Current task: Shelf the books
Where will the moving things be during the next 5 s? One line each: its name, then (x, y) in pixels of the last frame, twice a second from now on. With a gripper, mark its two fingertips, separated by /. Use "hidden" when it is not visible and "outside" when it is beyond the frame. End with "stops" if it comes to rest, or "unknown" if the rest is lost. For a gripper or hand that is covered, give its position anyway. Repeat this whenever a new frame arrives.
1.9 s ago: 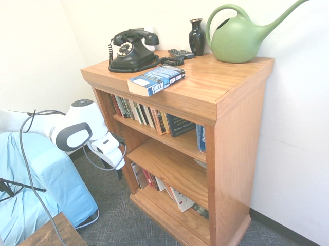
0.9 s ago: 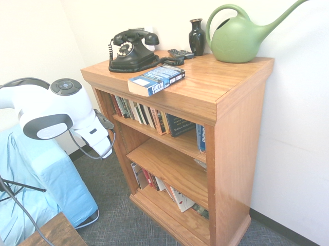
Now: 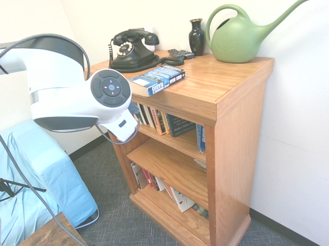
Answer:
gripper: (114, 126)/(96, 109) (121, 119)/(105, 102) (122, 105)/(104, 87) (132, 101)/(115, 83) (139, 95)/(123, 77) (146, 94)/(132, 75) (145, 94)/(132, 75) (144, 94)/(131, 75) (141, 93)/(128, 74) (138, 91)/(130, 80) (130, 91)/(126, 86)

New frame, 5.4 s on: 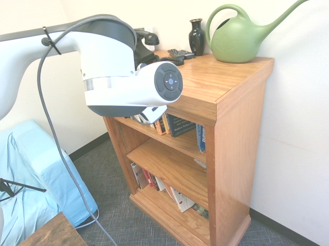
blue paperback book: hidden (124, 89) (116, 95) (110, 115) (110, 143) (133, 149) (154, 154) (164, 154) (170, 149) (176, 145) (180, 142)
gripper: (123, 96)/(120, 92) (113, 110)/(109, 107) (95, 116)/(91, 113) (96, 144)/(93, 140) (100, 164)/(98, 160) (123, 177)/(121, 173) (144, 170)/(141, 167) (154, 169)/(151, 167) (161, 163)/(158, 161) (170, 158)/(166, 157) (174, 155)/(171, 154)

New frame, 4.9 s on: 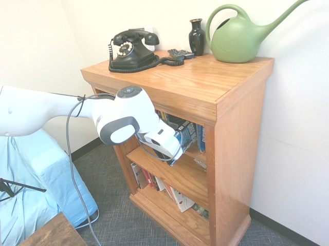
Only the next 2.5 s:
blue paperback book: (179, 143) (183, 142) (186, 140) (188, 139) (191, 138) (193, 137)
gripper: (172, 156)/(169, 154) (180, 156)/(177, 154) (182, 151)/(179, 149) (189, 148)/(186, 146) stops

